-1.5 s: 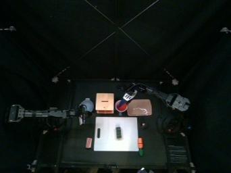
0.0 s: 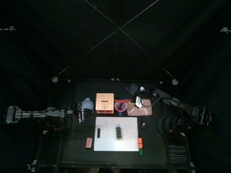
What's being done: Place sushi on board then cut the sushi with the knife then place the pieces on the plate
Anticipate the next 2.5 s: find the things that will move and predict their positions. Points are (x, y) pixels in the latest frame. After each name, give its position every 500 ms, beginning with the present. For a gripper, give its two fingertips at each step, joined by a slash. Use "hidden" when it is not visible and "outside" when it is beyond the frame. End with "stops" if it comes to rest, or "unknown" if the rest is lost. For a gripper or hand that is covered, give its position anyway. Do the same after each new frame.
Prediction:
red plastic knife: (124, 101) (123, 108) (122, 115) (121, 120) (121, 122) (120, 123)
robot's left gripper: (94, 112)/(94, 112) (95, 112)/(95, 112) (99, 117)/(98, 123) (106, 118)/(105, 127) (111, 119)/(111, 128) (112, 120)/(111, 128)
robot's right gripper: (131, 101)/(131, 100) (130, 111)/(130, 110) (129, 118)/(129, 117) (129, 121)/(129, 120) (128, 123)/(128, 122) (127, 124)/(127, 123)

